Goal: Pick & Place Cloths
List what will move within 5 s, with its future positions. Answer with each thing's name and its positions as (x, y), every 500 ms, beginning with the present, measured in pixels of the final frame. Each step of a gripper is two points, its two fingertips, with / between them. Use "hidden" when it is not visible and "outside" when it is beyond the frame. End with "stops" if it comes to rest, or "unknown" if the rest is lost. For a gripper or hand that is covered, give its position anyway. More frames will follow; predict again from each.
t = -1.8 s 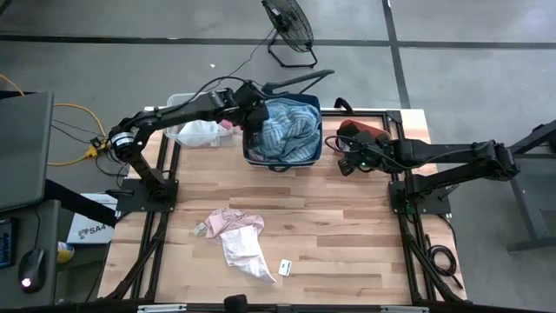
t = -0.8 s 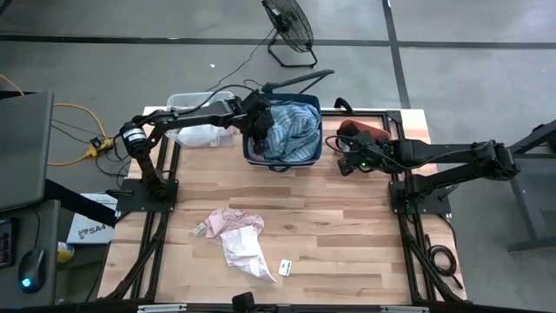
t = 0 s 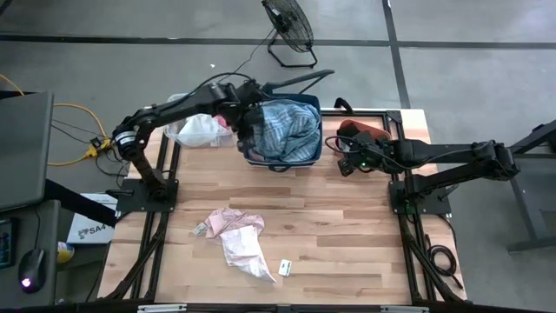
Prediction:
pink cloth: (232, 223) (232, 223) (232, 223) (232, 223) (232, 223) (232, 223) (232, 224) (234, 224) (232, 218) (236, 184) (233, 146)
robot's left gripper: (252, 137)/(253, 138) (236, 155)/(236, 156) (218, 191)/(218, 191) (217, 205)/(217, 206) (224, 206)/(224, 210) (232, 204)/(227, 214) (232, 210)/(227, 220) (233, 213)/(229, 218) (230, 211)/(230, 211) (224, 186)/(224, 186) (216, 144)/(216, 144)

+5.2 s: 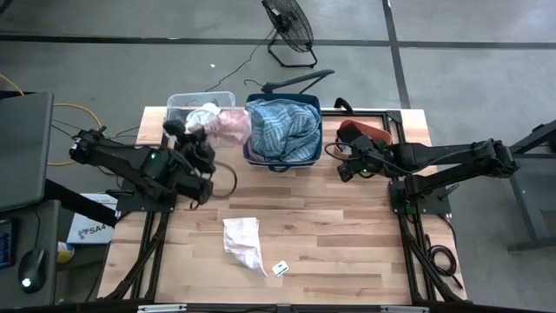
pink cloth: (228, 129) (198, 96) (195, 98) (199, 108) (208, 115) (210, 113) (210, 113) (212, 114) stops
robot's left gripper: (207, 126)/(207, 126) (176, 98)/(176, 98) (179, 95)/(179, 95) (194, 110)/(194, 110) (203, 119)/(204, 119) (204, 120)/(206, 121) (201, 115)/(205, 119) (196, 109)/(201, 114) (204, 116)/(207, 122) (219, 162)/(218, 170) (227, 197)/(225, 204)
robot's right gripper: (343, 158)/(352, 152) (343, 158)/(352, 152) (343, 158)/(352, 152) (342, 161)/(351, 155) (337, 161)/(346, 154) (337, 161)/(346, 154) (337, 160)/(345, 154) (330, 161)/(338, 154) stops

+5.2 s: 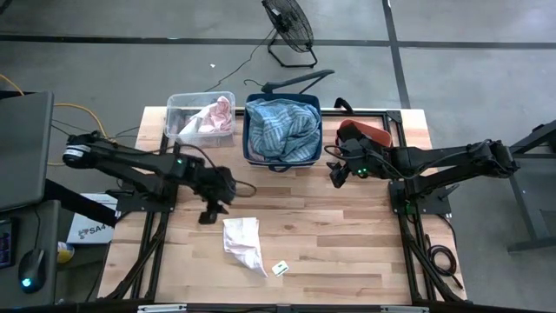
white cloth with tag: (244, 243) (245, 244) (245, 245) (246, 246) (241, 212) (236, 177) (215, 146) (195, 114) (174, 83) (184, 100) (195, 117)
robot's left gripper: (230, 205)/(227, 213) (236, 223)/(225, 235) (240, 228)/(227, 238) (238, 234)/(231, 240) (228, 217)/(227, 217) (222, 175)/(222, 175) (211, 136)/(211, 136) (187, 99)/(187, 99) (163, 81)/(164, 81) (173, 84)/(173, 84) (189, 103)/(189, 103)
robot's right gripper: (327, 163)/(335, 156) (325, 173)/(332, 165) (324, 182)/(330, 173) stops

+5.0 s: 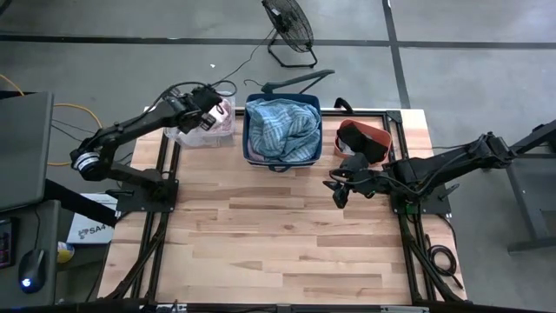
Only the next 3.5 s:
robot's left gripper: (189, 103)/(189, 103) (196, 120)/(196, 120) (200, 118)/(207, 121) (197, 108)/(207, 113) (218, 138)/(223, 146) (234, 188)/(231, 200) (216, 185)/(212, 198) (220, 190)/(216, 203)
robot's right gripper: (324, 182)/(329, 173) (324, 181)/(330, 172) (324, 180)/(330, 171) (324, 180)/(330, 171) (320, 189)/(324, 179) (328, 194)/(327, 184) (333, 184)/(332, 175) (332, 173)/(332, 164)

